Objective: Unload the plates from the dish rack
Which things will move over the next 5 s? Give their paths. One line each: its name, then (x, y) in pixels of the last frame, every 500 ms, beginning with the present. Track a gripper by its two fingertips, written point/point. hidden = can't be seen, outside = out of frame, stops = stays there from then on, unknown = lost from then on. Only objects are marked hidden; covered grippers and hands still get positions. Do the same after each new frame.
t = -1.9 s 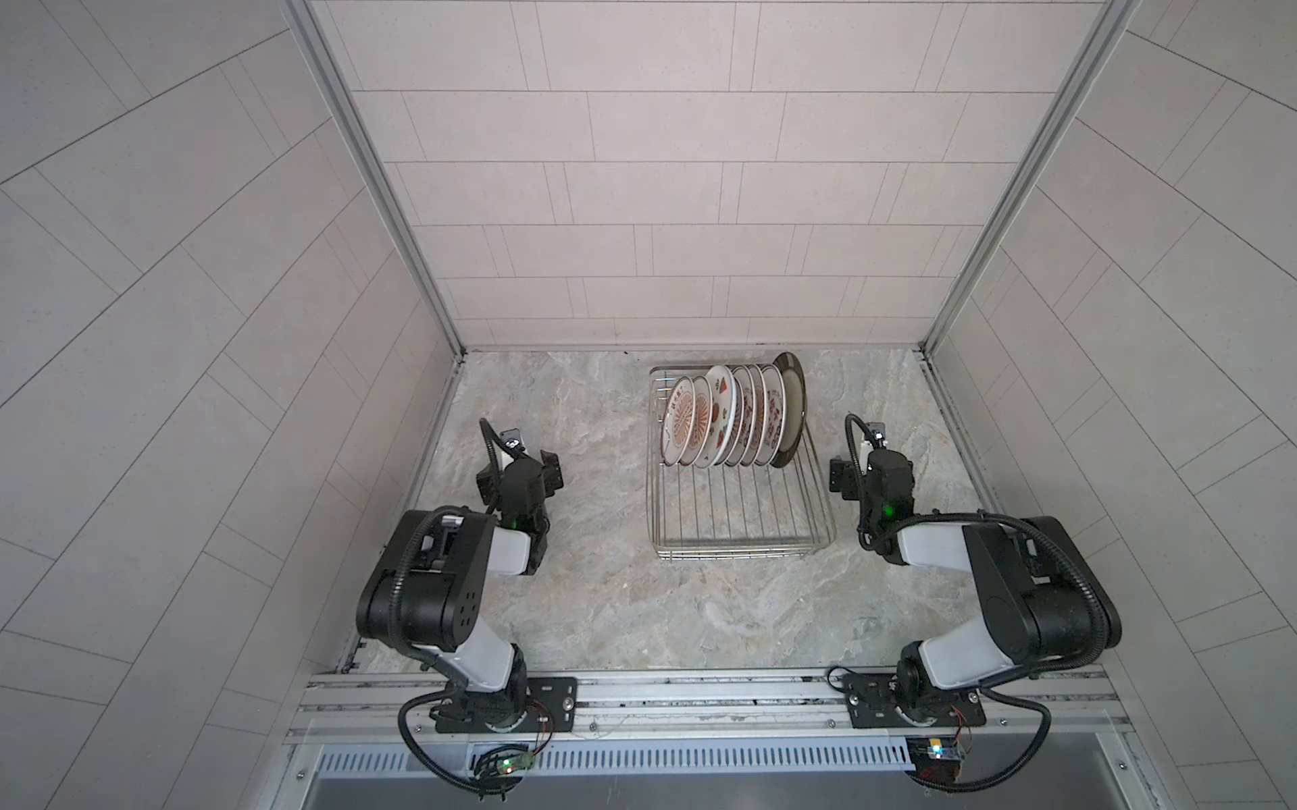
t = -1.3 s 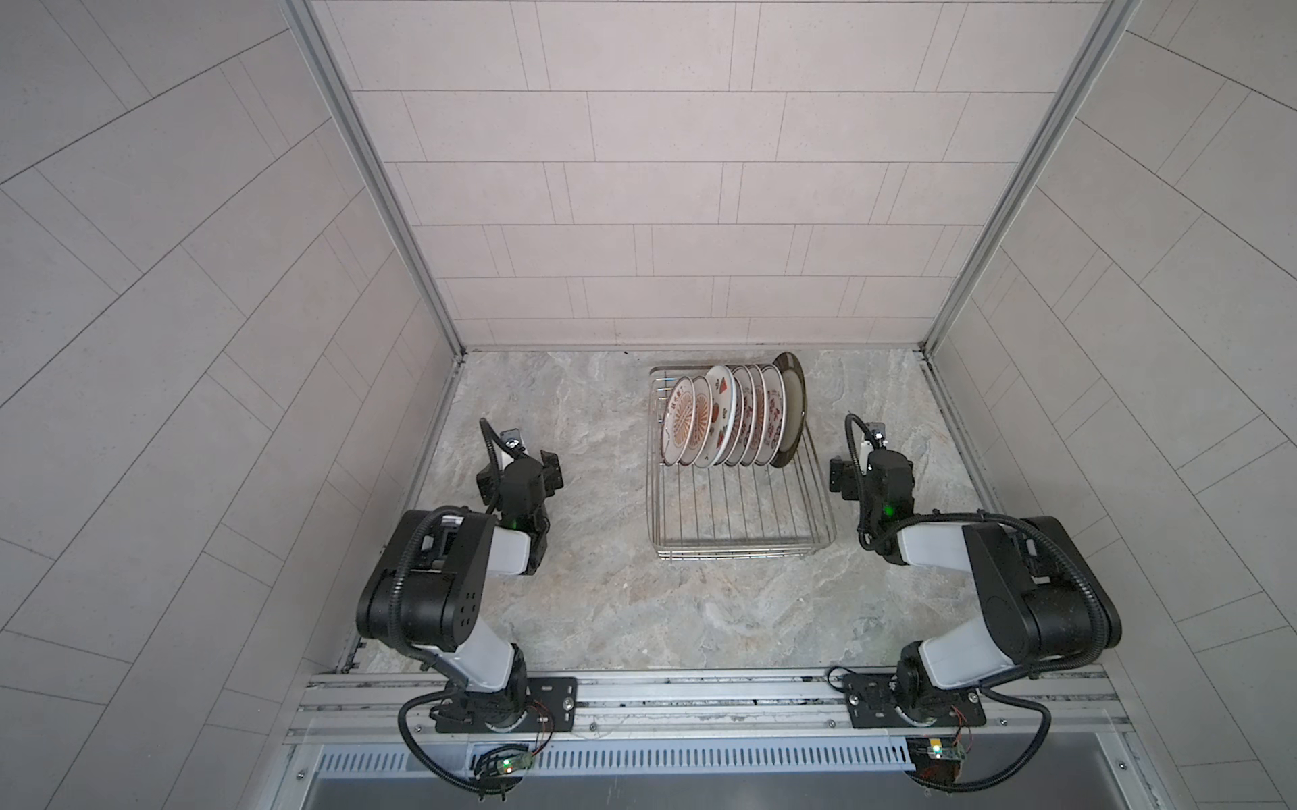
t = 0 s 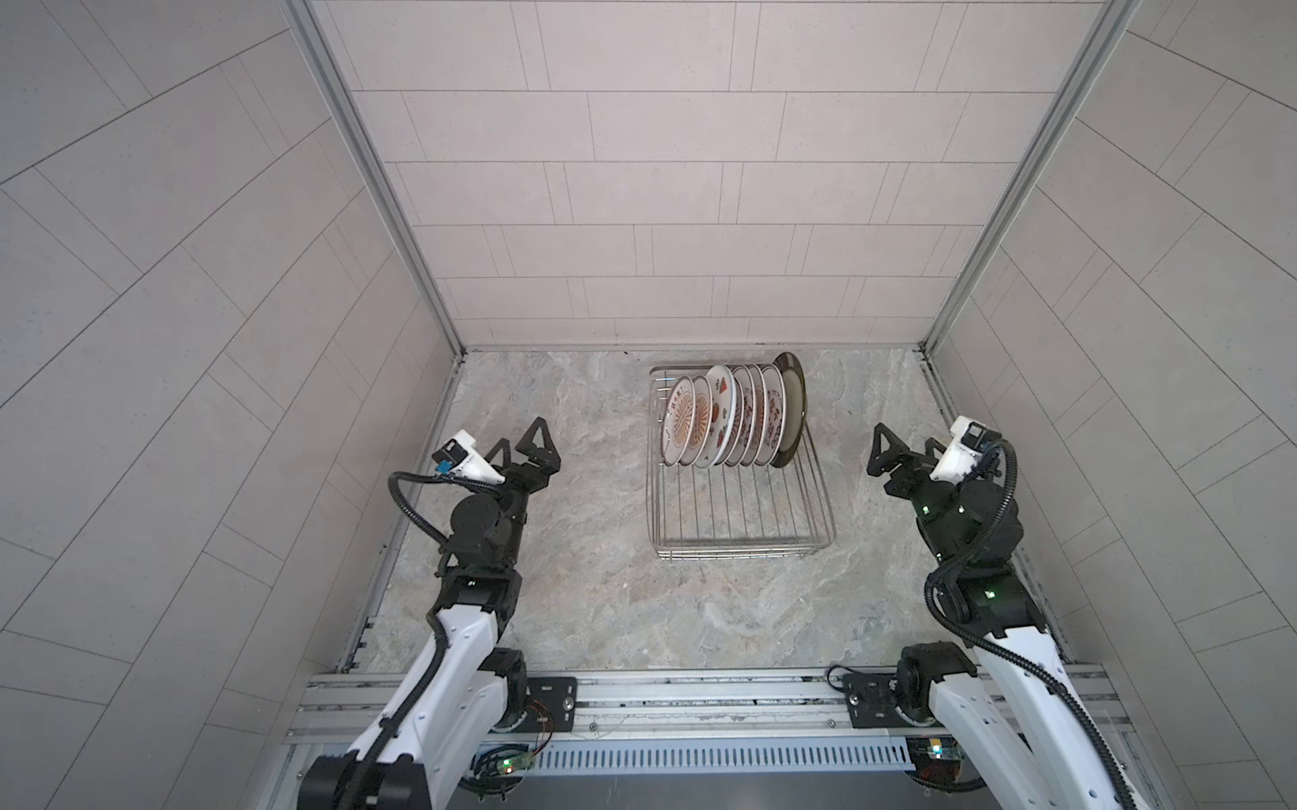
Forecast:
cream plate with dark striped rim: (788, 409) (788, 409) (788, 409) (788, 409) (788, 409) (788, 409) (789, 409) (795, 405) (808, 403) (833, 429) (830, 455)
left gripper: (505, 439)/(541, 419) (574, 414)/(612, 404) (630, 412)/(663, 407) (655, 414)/(678, 408) (656, 410)/(676, 404) (654, 406)/(674, 398) (653, 403)/(673, 395) (653, 404)/(673, 396) (652, 406)/(674, 400) (621, 414)/(669, 411) (629, 432)/(673, 440)
right gripper: (878, 425)/(930, 439) (824, 413)/(860, 415) (792, 396)/(816, 395) (784, 388)/(809, 388) (780, 387)/(806, 387) (781, 386)/(801, 386) (786, 384)/(796, 384) (791, 382)/(799, 382) (805, 387)/(813, 387) (839, 421)/(847, 425) (863, 445)/(865, 457)

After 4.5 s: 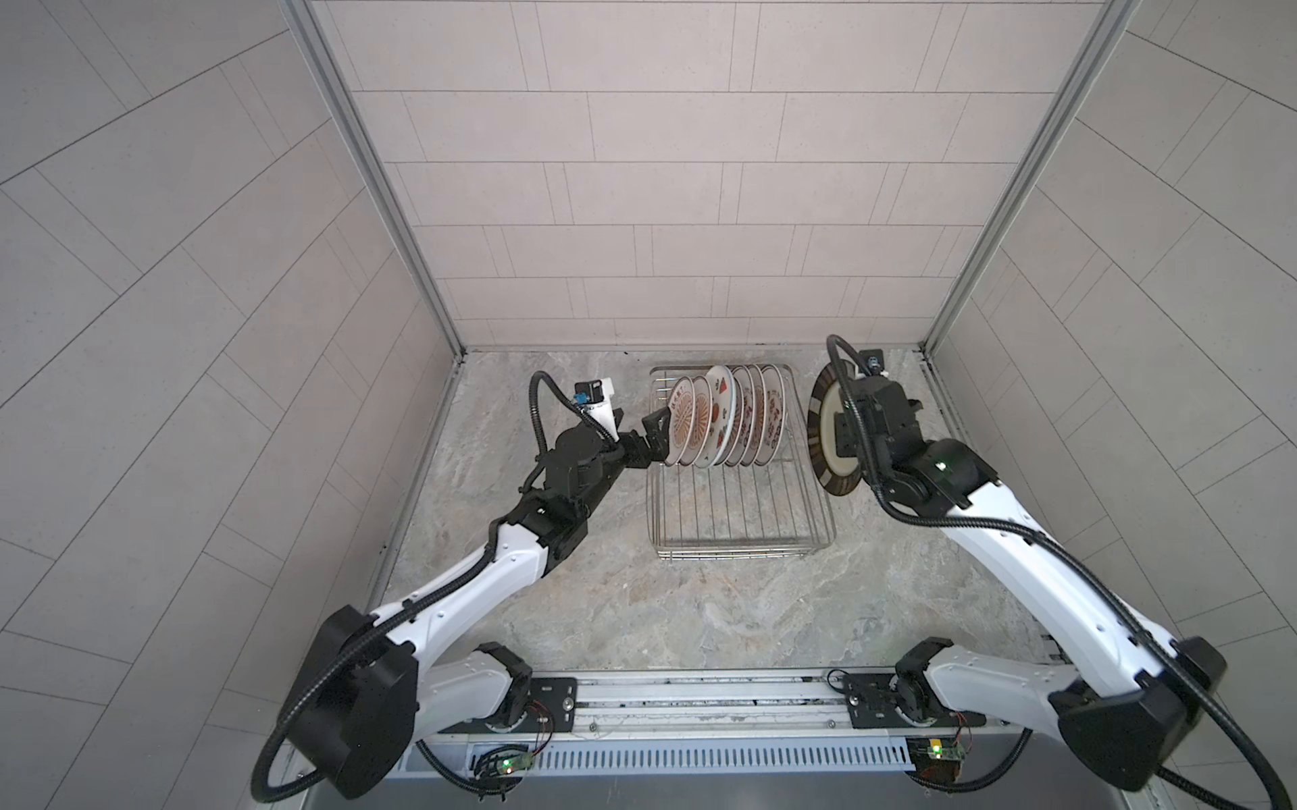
cream plate with dark striped rim: (833, 427) (833, 454) (785, 474) (733, 477) (714, 483) (705, 482) (682, 481) (641, 474) (596, 465) (572, 467) (565, 470)
left gripper: (620, 413)/(669, 409) (628, 429)/(673, 437) (636, 461)/(675, 473) (654, 478)/(674, 486) (674, 486)/(670, 494) (667, 486)/(663, 494) (642, 485)/(639, 494) (604, 483)/(604, 493) (563, 482)/(566, 491) (542, 487)/(546, 494) (534, 488)/(538, 494)
right gripper: (837, 419)/(845, 423) (865, 443)/(867, 456) (824, 461)/(830, 471) (774, 461)/(780, 471) (755, 464)/(761, 475) (740, 460)/(759, 480) (734, 460)/(761, 490) (726, 464)/(752, 501) (710, 471)/(736, 512) (679, 472)/(708, 513) (643, 482)/(671, 518)

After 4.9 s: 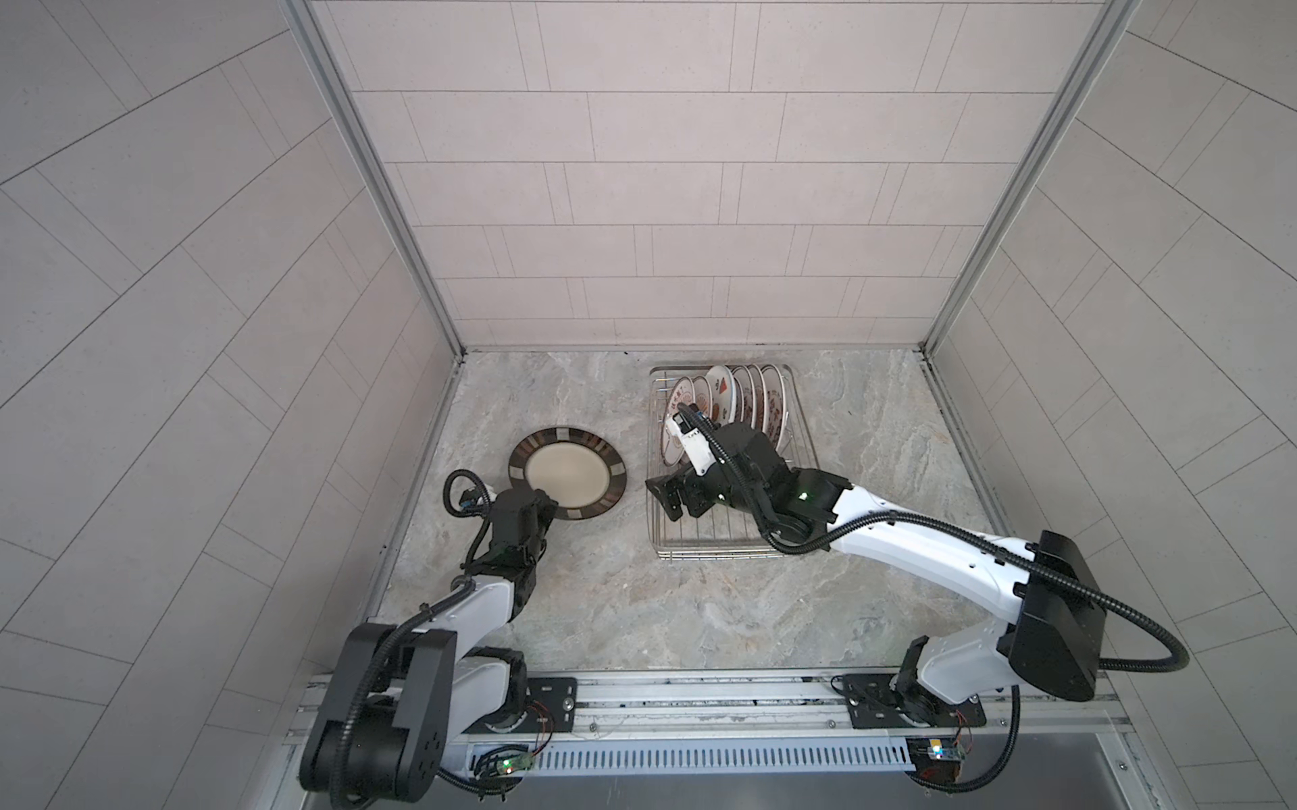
cream plate with dark striped rim: (567, 472) (549, 460) (542, 440) stops
left gripper: (535, 490)/(539, 496) (525, 476)/(529, 482) (521, 458)/(525, 466) (512, 449)/(523, 467) (498, 451)/(519, 468) (519, 459)/(545, 469) (568, 475)/(597, 468) (610, 481)/(639, 484) stops
right gripper: (646, 482)/(675, 518) (618, 484)/(644, 516) (600, 480)/(625, 511) (598, 482)/(622, 512) (608, 489)/(636, 523) (646, 475)/(670, 516) (693, 445)/(708, 489) (725, 422)/(739, 461) (722, 413)/(739, 446) (714, 407)/(733, 433) (707, 401)/(730, 419)

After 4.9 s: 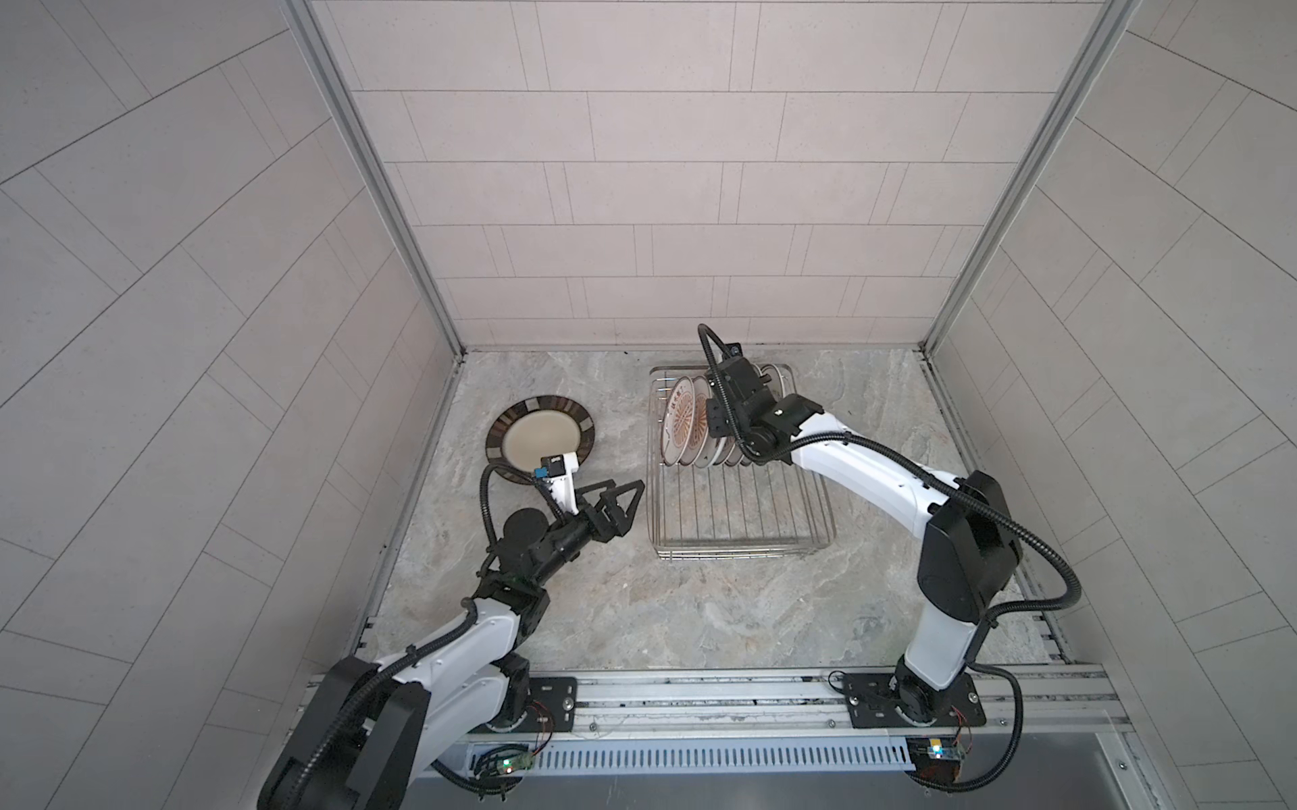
white plate with watermelon pattern: (719, 415) (719, 415) (719, 415) (715, 413) (724, 410) (740, 415) (770, 435) (758, 466) (734, 462) (722, 468) (722, 468)
left gripper: (612, 482)/(642, 484) (612, 484)/(642, 484) (610, 484)/(641, 482) (612, 484)/(646, 484) (612, 484)/(645, 482) (612, 484)/(644, 482) (614, 482)/(646, 482) (646, 472)/(675, 484) (693, 476)/(685, 488) stops
right gripper: (707, 403)/(730, 423) (705, 397)/(730, 407) (711, 395)/(723, 398) (711, 393)/(719, 395) (716, 395)/(726, 397) (736, 403)/(746, 405) (790, 415)/(796, 425) (786, 441)/(794, 454) (764, 435)/(772, 448) (750, 441)/(758, 452) (750, 437)/(758, 450)

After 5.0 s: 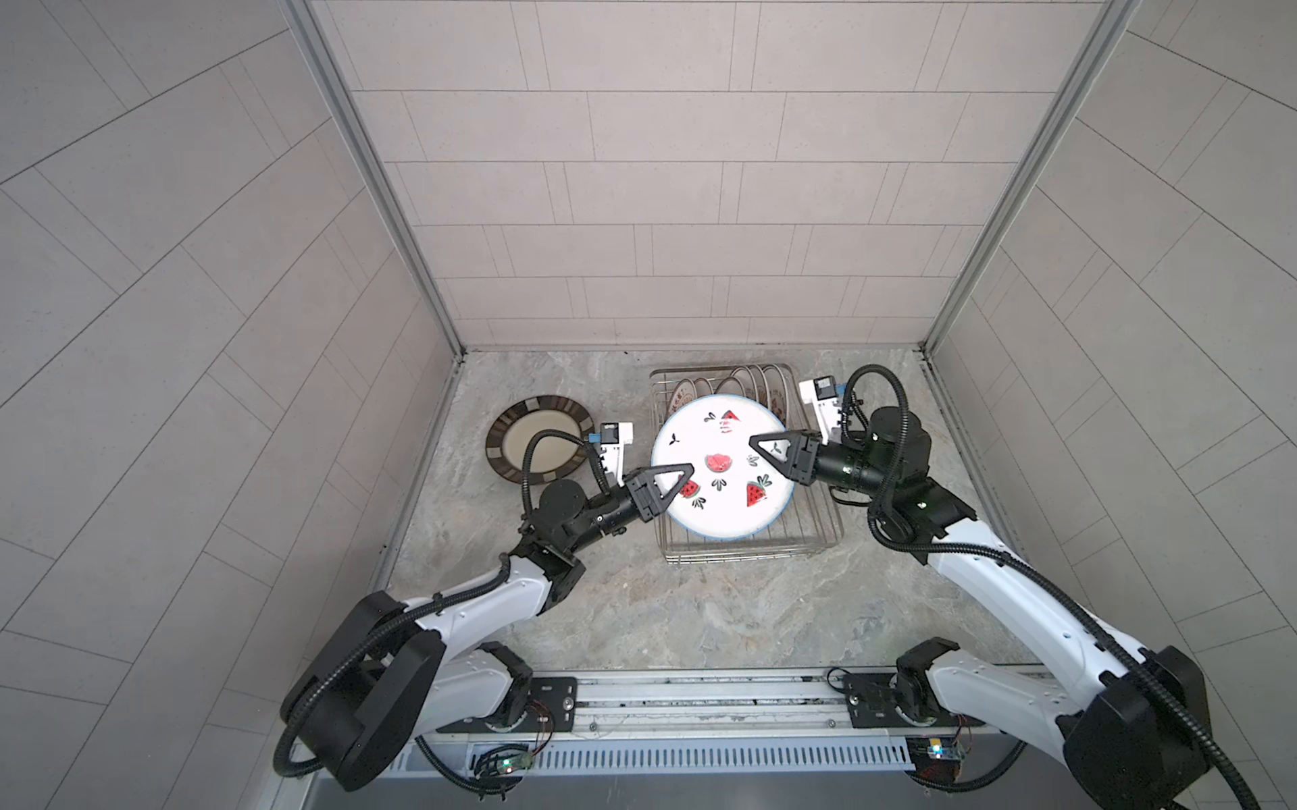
white plate with watermelon pattern: (722, 468) (722, 472) (695, 458) (638, 454) (581, 450) (539, 454) (535, 452) stops
left gripper: (693, 468)/(683, 480) (691, 472)/(683, 484) (667, 462)/(663, 474) (616, 463)/(614, 475) (565, 465)/(566, 475) (525, 470)/(527, 480) (521, 466)/(523, 476) (519, 460)/(521, 470) stops
right gripper: (750, 437)/(758, 450) (732, 446)/(772, 480) (746, 450)/(780, 492) (718, 469)/(755, 512) (690, 488)/(729, 531) (651, 510)/(691, 551) (644, 506)/(681, 547) (642, 510)/(679, 549) (642, 510)/(679, 549) (639, 512)/(675, 548) (623, 510)/(659, 543)

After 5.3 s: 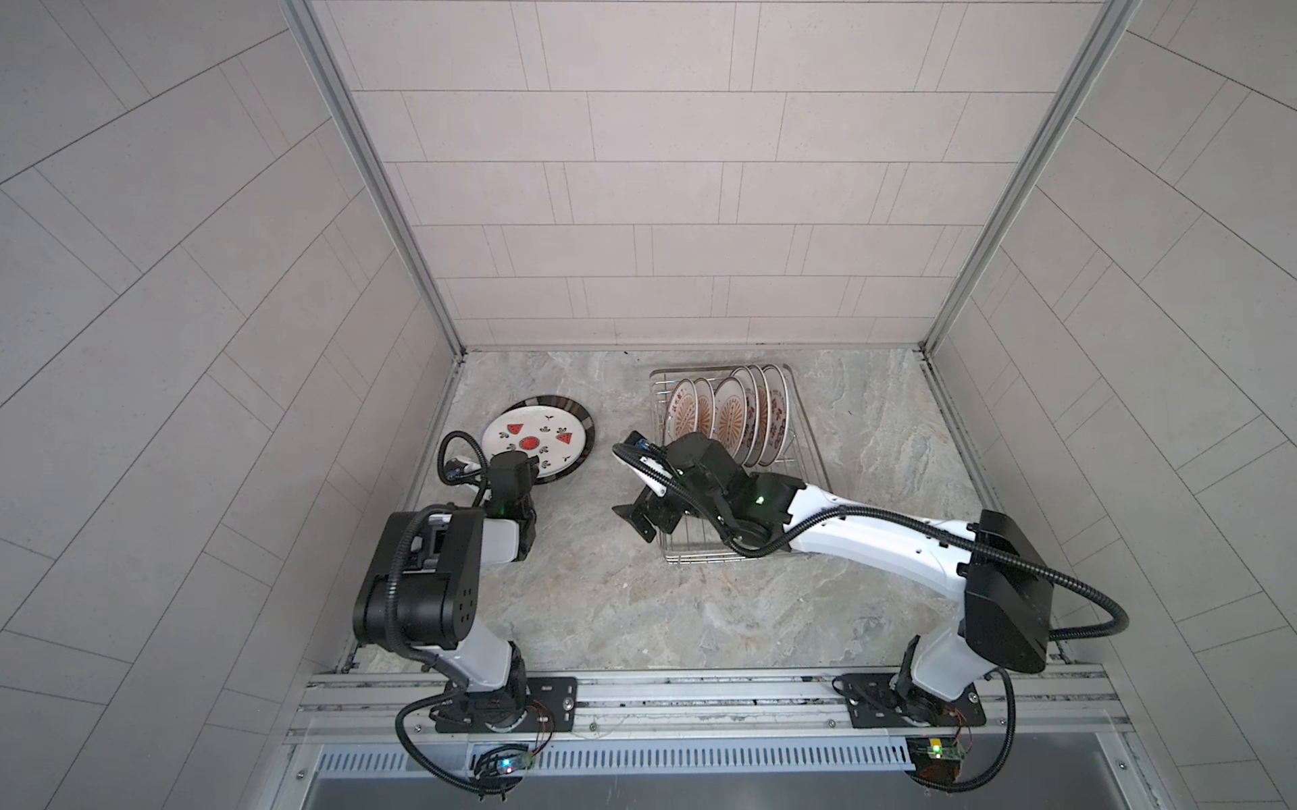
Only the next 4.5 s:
left gripper: (517, 452)/(519, 462) (518, 450)/(522, 462) (509, 447)/(527, 464) (500, 446)/(527, 466) (537, 451)/(564, 457) (588, 464)/(617, 458) (611, 478)/(644, 484) (621, 487)/(657, 498) stops
right gripper: (614, 508)/(648, 541) (597, 501)/(629, 532) (595, 493)/(626, 523) (600, 490)/(635, 523) (653, 468)/(681, 509) (729, 440)/(740, 486) (765, 422)/(770, 464) (751, 407)/(765, 443) (736, 401)/(752, 428) (727, 397)/(747, 417)

